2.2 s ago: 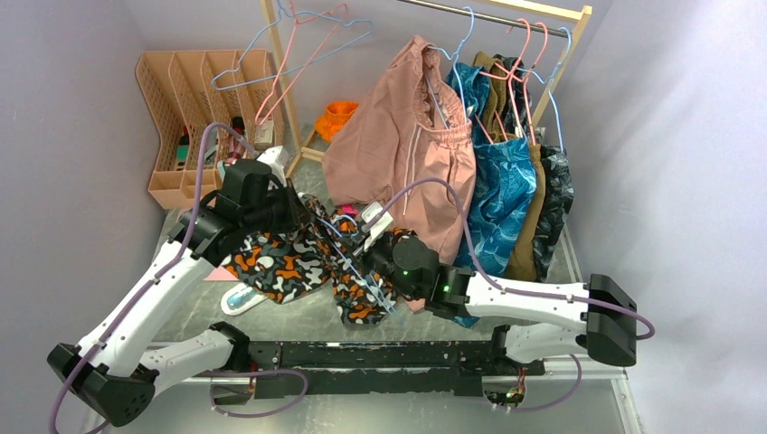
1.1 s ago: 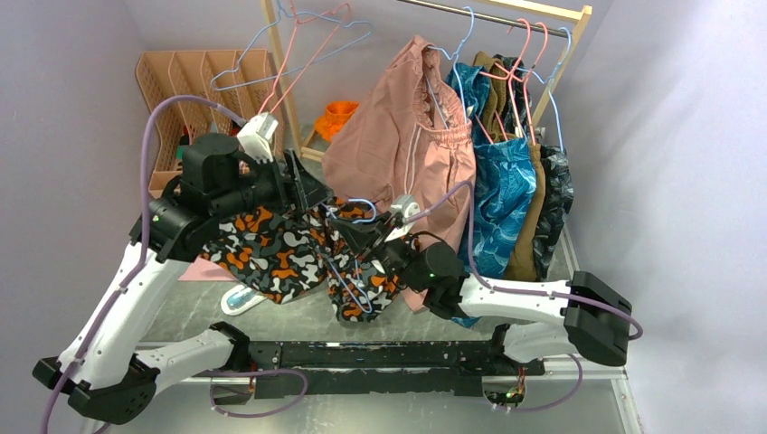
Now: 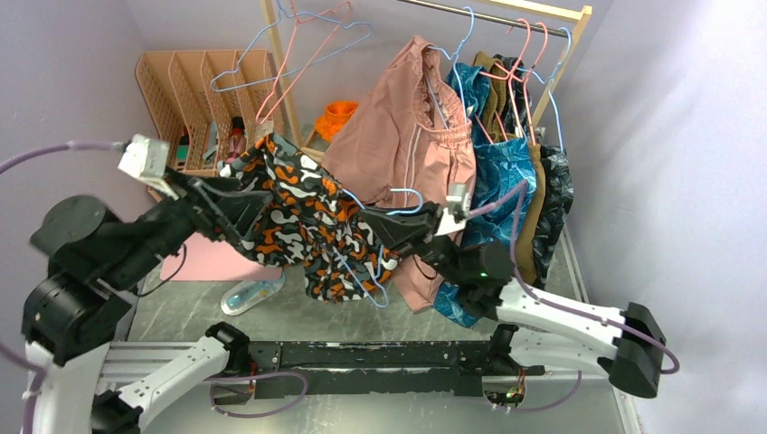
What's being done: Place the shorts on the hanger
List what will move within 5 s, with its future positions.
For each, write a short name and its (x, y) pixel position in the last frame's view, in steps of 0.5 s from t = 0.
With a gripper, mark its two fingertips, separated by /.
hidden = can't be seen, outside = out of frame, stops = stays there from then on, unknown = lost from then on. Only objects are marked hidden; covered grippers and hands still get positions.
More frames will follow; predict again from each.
orange camouflage shorts: (306, 221) (318, 243) (334, 251) (336, 253) (324, 252) (276, 248) (288, 248) (320, 246) (331, 234) stops
blue wire hanger: (348, 221) (365, 246) (372, 252) (374, 253) (376, 254) (374, 255) (373, 248) (381, 237) (376, 225) (365, 222) (361, 217)
robot's left gripper: (243, 179)/(272, 191) (249, 181)/(272, 199) (269, 194)/(287, 213) (282, 216)/(286, 220) (270, 198)/(270, 198) (285, 150)/(285, 150) (297, 142)/(298, 143) (260, 130)/(281, 156) (295, 173)/(307, 188) (320, 182)/(334, 196) (323, 188)/(353, 202)
robot's right gripper: (361, 208)/(361, 208) (383, 235)/(383, 235) (393, 243)/(393, 243) (393, 244)/(393, 244) (395, 241)/(395, 241) (379, 251)/(379, 251) (394, 242)/(394, 242) (404, 231)/(404, 231) (400, 212)/(400, 212) (378, 203)/(378, 203) (367, 195)/(367, 195)

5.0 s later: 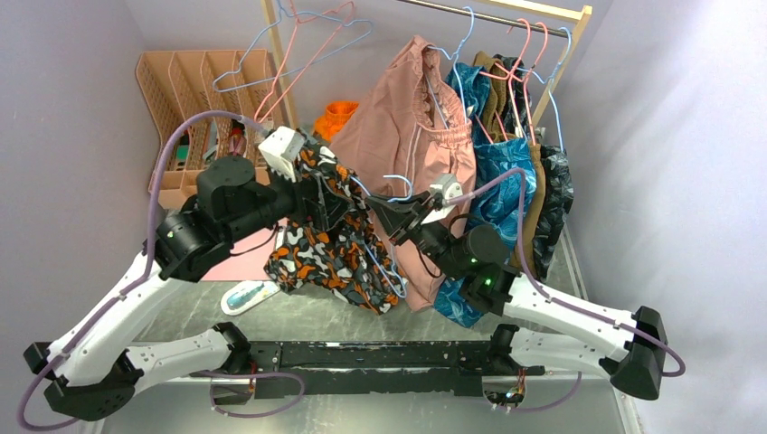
orange camouflage shorts: (332, 235) (332, 237) (332, 239) (329, 234) (317, 218) (323, 215) (324, 216) (326, 210) (336, 195) (369, 225) (383, 246)
blue wire hanger: (361, 217) (359, 216) (358, 216) (355, 212) (349, 199) (347, 201) (348, 204) (352, 206) (369, 206) (426, 225) (424, 240)
robot's left gripper: (323, 188)/(352, 202) (323, 184)/(353, 193) (336, 185)/(342, 186) (351, 190)/(351, 190) (359, 177)/(359, 177) (369, 196)/(369, 196) (382, 216)/(383, 218) (375, 207)/(389, 242) (327, 208)/(338, 251) (240, 191)/(264, 226) (296, 180)/(323, 214)
robot's right gripper: (368, 195)/(368, 195) (363, 194)/(363, 194) (362, 195)/(362, 195) (358, 196)/(358, 196) (354, 175)/(354, 175) (348, 182)/(348, 182) (350, 186)/(350, 186) (356, 188)/(356, 188) (380, 191)/(380, 191) (431, 210)/(431, 210) (431, 228)/(431, 228)

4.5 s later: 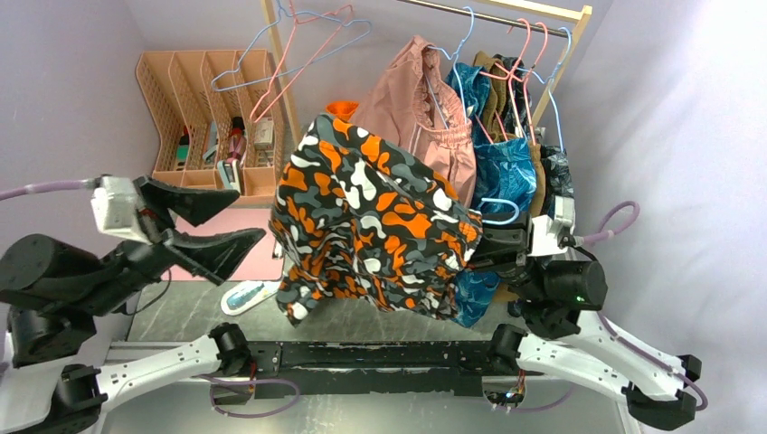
orange camouflage shorts: (369, 225) (383, 246) (382, 253) (360, 240) (340, 237) (355, 243) (358, 250) (362, 268) (359, 279) (358, 287) (356, 296)
blue wire hanger: (427, 225) (424, 240) (421, 246) (421, 242) (417, 244) (422, 241) (413, 244) (407, 254) (406, 262) (400, 269) (389, 275)
robot's left gripper: (241, 191)/(265, 226) (296, 180)/(323, 214) (318, 190)/(320, 193) (297, 164)/(297, 165) (337, 149)/(339, 153) (251, 136)/(290, 180) (349, 148)/(367, 204) (382, 194)/(383, 246) (385, 224)/(383, 259) (380, 250)/(380, 251) (367, 262)/(367, 263)
robot's right gripper: (432, 210)/(432, 210) (431, 229)/(431, 229) (428, 233)/(428, 233) (435, 232)/(435, 232) (425, 239)/(425, 239) (439, 232)/(439, 232) (423, 228)/(423, 228) (409, 238)/(409, 238) (404, 244)/(404, 244) (393, 252)/(393, 252) (396, 265)/(399, 251)

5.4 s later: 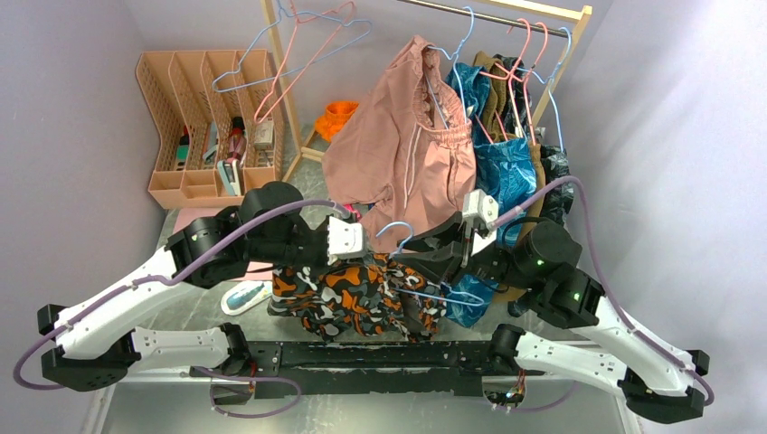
orange camouflage shorts: (355, 295) (351, 293) (348, 293) (350, 284) (348, 285) (348, 286) (351, 289) (337, 288) (287, 261) (267, 251) (264, 253)
blue wire hanger: (388, 271) (385, 269) (380, 275) (384, 273) (382, 273) (381, 274) (381, 284) (351, 263) (279, 206) (256, 182) (263, 179)
robot's left gripper: (365, 263)/(365, 263) (369, 258)/(369, 260) (380, 247)/(381, 273) (361, 232)/(363, 283) (379, 222)/(382, 272) (380, 239)/(381, 278) (382, 259)/(382, 275) (344, 236)/(350, 252) (253, 194)/(267, 201) (230, 176)/(246, 181) (242, 174)/(258, 178)
robot's right gripper: (393, 254)/(395, 245) (389, 243)/(389, 243) (389, 249)/(389, 249) (398, 242)/(398, 242) (393, 241)/(393, 241) (390, 242)/(390, 242) (388, 249)/(388, 249) (397, 241)/(408, 207) (396, 224)/(425, 212) (364, 231)/(394, 218) (341, 237)/(364, 223)

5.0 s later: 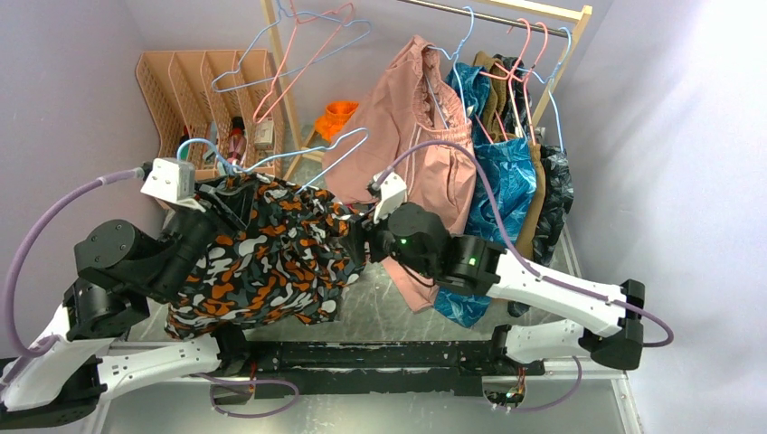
orange camouflage shorts: (264, 253) (264, 254) (267, 259) (270, 264) (273, 270) (286, 261) (293, 255) (319, 263) (339, 259) (333, 246) (326, 245)
blue wire hanger: (264, 179) (266, 180) (274, 197) (283, 215) (291, 232) (301, 220) (304, 210) (314, 237) (329, 232) (304, 209) (297, 196)
robot's left gripper: (242, 174)/(258, 178) (244, 174)/(259, 179) (238, 191)/(253, 197) (259, 217)/(271, 229) (271, 219)/(283, 231) (276, 211)/(290, 220) (269, 197)/(284, 204) (297, 224)/(308, 235) (322, 226)/(332, 237) (283, 201)/(297, 208) (294, 185)/(308, 190)
robot's right gripper: (341, 238)/(363, 225) (355, 236)/(358, 234) (371, 218)/(371, 218) (385, 201)/(385, 201) (394, 210)/(394, 210) (397, 209)/(397, 209) (390, 219)/(390, 219) (395, 191)/(395, 191) (353, 173)/(353, 173) (387, 151)/(387, 151) (349, 177)/(349, 177)

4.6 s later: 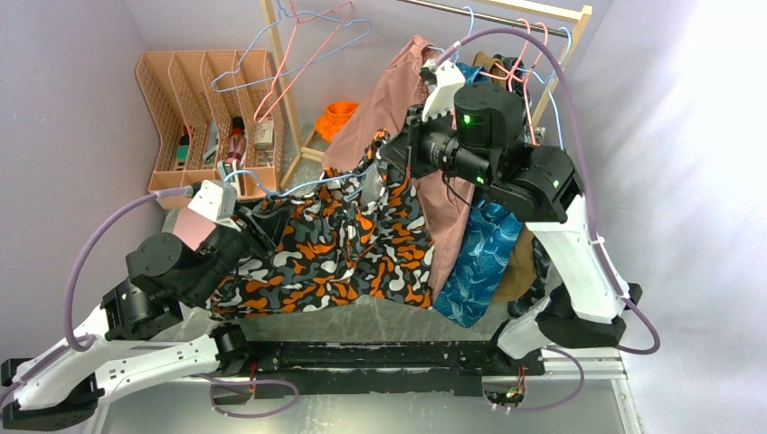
orange camouflage shorts: (331, 242) (324, 246) (327, 259) (326, 264) (317, 250) (302, 250) (300, 252) (304, 258) stops
blue wire hanger: (296, 203) (297, 193) (296, 215) (294, 232) (279, 229) (266, 230) (268, 227) (297, 224) stops
robot's left gripper: (281, 197)/(294, 203) (294, 186)/(308, 190) (296, 204)/(308, 208) (296, 218)/(307, 222) (261, 219)/(269, 223) (244, 223)/(251, 226) (241, 220)/(248, 223) (280, 215)/(291, 218) (279, 213)/(290, 216) (286, 215)/(298, 220) (305, 212)/(317, 221)
robot's right gripper: (383, 150)/(383, 150) (327, 205)/(327, 205) (308, 211)/(309, 210) (282, 218)/(304, 199) (378, 226)/(401, 208) (369, 220)/(394, 207) (360, 217)/(378, 204) (320, 241)/(338, 223) (313, 236)/(330, 224) (331, 193)/(331, 193) (311, 187)/(311, 187)

